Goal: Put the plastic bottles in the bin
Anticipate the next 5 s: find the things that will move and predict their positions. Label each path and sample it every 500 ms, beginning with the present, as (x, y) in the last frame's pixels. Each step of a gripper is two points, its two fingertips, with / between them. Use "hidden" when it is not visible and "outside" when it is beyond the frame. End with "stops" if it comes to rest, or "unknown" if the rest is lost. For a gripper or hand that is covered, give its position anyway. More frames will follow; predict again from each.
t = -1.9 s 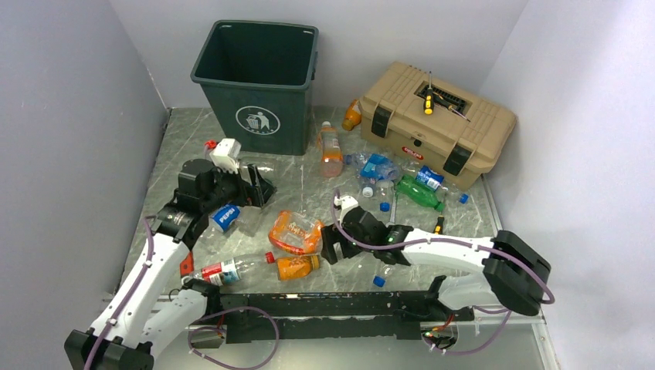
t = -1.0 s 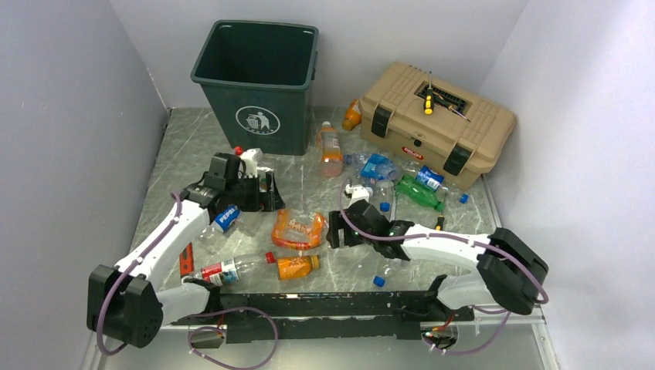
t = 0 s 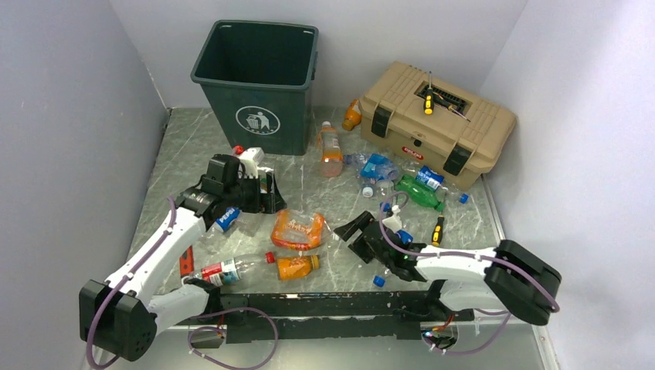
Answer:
crushed orange-label bottle: (300, 230) (299, 229) (312, 238) (335, 251) (352, 258) (339, 247) (337, 253) (345, 251) (338, 243) (329, 235) (319, 208)
small orange juice bottle: (297, 267) (297, 267) (292, 275) (285, 288) (279, 299) stops
robot's left gripper: (263, 203)/(285, 205) (261, 200)/(284, 203) (258, 198)/(281, 201) (261, 196)/(283, 200) (262, 194)/(284, 198) (262, 194)/(284, 198) (262, 194)/(284, 198) (263, 194)/(285, 199) (268, 184)/(290, 186) (304, 177)/(315, 182) (321, 185)/(327, 193)
robot's right gripper: (335, 229)/(349, 244) (332, 229)/(337, 236) (339, 211)/(348, 214) (353, 221)/(364, 217) (355, 218)/(366, 214) (337, 222)/(367, 213) (330, 238)/(360, 236) (336, 253)/(359, 252) (332, 244)/(341, 239) (324, 233)/(332, 225) (321, 233)/(329, 225)

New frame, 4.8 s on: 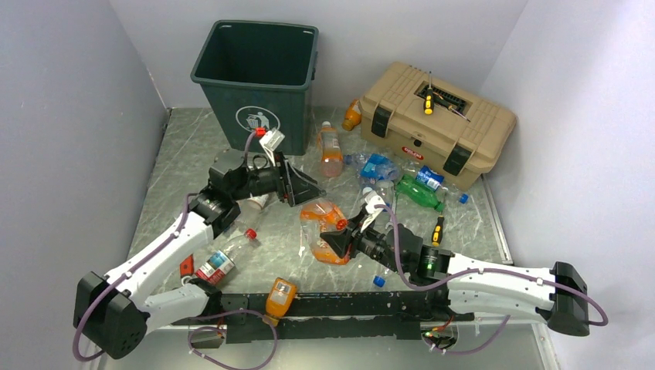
crushed orange-label bottle: (323, 229) (310, 161) (297, 92) hidden hidden hidden hidden hidden hidden hidden hidden
small orange juice bottle: (279, 299) (279, 299) (279, 299) (279, 299) (279, 299) (279, 299) (279, 299) (279, 299) (279, 300) (281, 305) (292, 293)
robot's left gripper: (317, 183)/(325, 191) (326, 188)/(328, 191) (287, 70)/(296, 75) (231, 14)/(240, 13) (220, 30)/(252, 28) (208, 110)/(242, 112) (220, 182)/(249, 182) (217, 185)/(246, 182) stops
robot's right gripper: (321, 233)/(329, 225) (320, 235)/(335, 221) (343, 220)/(366, 204) (350, 229)/(375, 219) (345, 235)/(372, 224) (311, 257)/(334, 242) (282, 284)/(303, 266) (277, 287)/(305, 283) (270, 288)/(300, 288) (274, 285)/(292, 285) (294, 251)/(306, 251)

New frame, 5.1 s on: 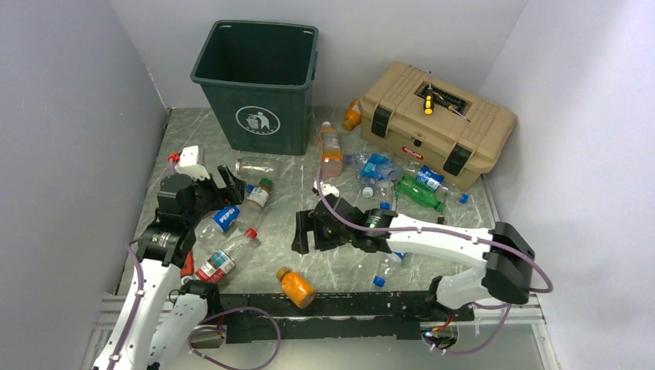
small orange juice bottle: (296, 287) (296, 287) (297, 286) (311, 258) (331, 206) (321, 204) (314, 199) (309, 195) (305, 197) (304, 194) (297, 169)
robot's left gripper: (215, 186)/(243, 182) (218, 187)/(247, 183) (219, 187)/(247, 184) (224, 186)/(251, 183) (271, 150)/(294, 153) (286, 159)/(298, 166) (300, 170)/(309, 181) (304, 177)/(310, 186) (307, 177)/(309, 182) (308, 178)/(310, 184) (295, 147)/(302, 154)
robot's right gripper: (292, 248)/(317, 242) (295, 298)/(316, 273) (299, 299)/(314, 281) (313, 277)/(327, 263) (323, 224)/(339, 215) (315, 220)/(328, 209) (308, 217)/(320, 206) (301, 212)/(313, 201) (298, 215)/(309, 203) (297, 215)/(309, 202) (315, 214)/(336, 198)

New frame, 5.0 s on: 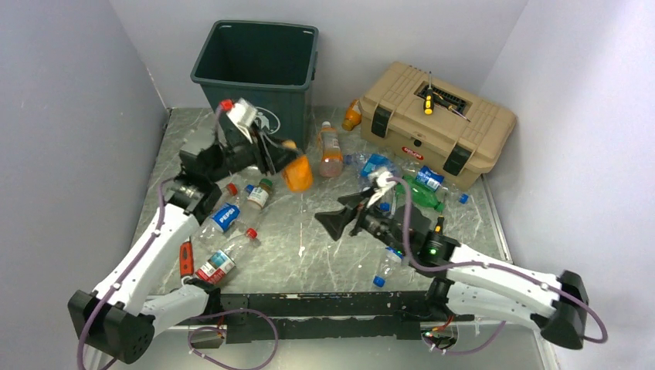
small orange juice bottle: (297, 169) (242, 35) (257, 68) hidden hidden hidden hidden hidden hidden hidden hidden
Pepsi bottle with blue cap: (396, 249) (396, 249) (396, 249) (396, 249) (396, 249) (396, 249) (396, 249) (393, 248) (377, 217) (355, 199) (332, 191)
robot's left gripper: (294, 145)/(301, 151) outside (241, 51)/(263, 50) (224, 47)/(258, 52) (249, 154)/(279, 161) (260, 168)/(287, 174) (263, 167)/(289, 174) (265, 168)/(290, 175) (284, 169)/(303, 181) (320, 183)/(321, 196) (327, 201)/(327, 220)
robot's right gripper: (316, 213)/(338, 198) (346, 222)/(371, 216) (349, 228)/(374, 222) (349, 223)/(377, 219) (372, 207)/(402, 214) (400, 218)/(426, 236) (392, 225)/(416, 240) (390, 230)/(404, 238) (374, 191)/(381, 194) (339, 188)/(342, 184) (324, 173)/(326, 169)

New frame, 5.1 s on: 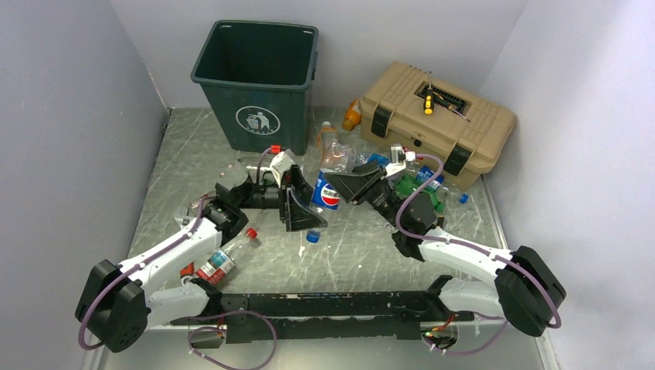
Pepsi bottle with blue cap: (329, 190) (329, 190) (332, 187) (334, 194) (336, 212) (336, 224) (335, 224) (337, 222) (360, 202) (368, 191) (357, 193)
robot's left gripper: (328, 204)/(327, 222) (328, 208)/(328, 221) (317, 185)/(324, 204) (310, 183)/(308, 201) (329, 193)/(320, 203) (327, 204)/(316, 213) (327, 202)/(316, 211) (328, 202)/(317, 211) (315, 173)/(321, 203) (314, 137)/(335, 153) (345, 144)/(354, 152)
robot's right gripper: (323, 173)/(325, 168) (323, 180)/(327, 171) (351, 190)/(362, 175) (367, 211)/(382, 200) (352, 212)/(377, 200) (347, 219)/(367, 207) (335, 240)/(352, 228) (333, 240)/(341, 234) (364, 212)/(375, 205) (359, 210)/(369, 203) (346, 214)/(355, 206)

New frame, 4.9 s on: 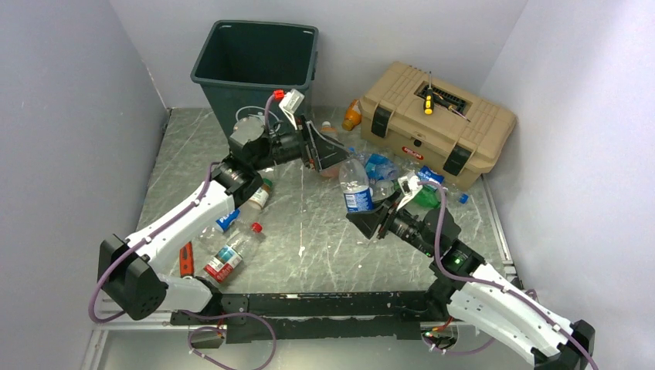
Pepsi bottle with blue cap: (357, 193) (354, 195) (355, 193) (350, 183) (312, 123) (246, 38) (272, 61) hidden (259, 88) stops
robot's left gripper: (344, 146)/(354, 154) (348, 146)/(356, 154) (350, 151)/(355, 155) (360, 157)/(362, 160) (303, 65)/(313, 71) (233, 2)/(245, 5) (275, 41)/(283, 45) (268, 56)/(295, 68) (244, 92)/(277, 105) (255, 183)/(282, 191) (256, 184)/(282, 191)
robot's right gripper: (348, 213)/(357, 206) (344, 215)/(353, 208) (344, 212)/(353, 204) (341, 215)/(355, 202) (361, 206)/(383, 195) (368, 211)/(391, 201) (365, 214)/(388, 204) (358, 214)/(383, 206) (369, 199)/(398, 203) (385, 192)/(411, 204) (408, 181)/(428, 199)

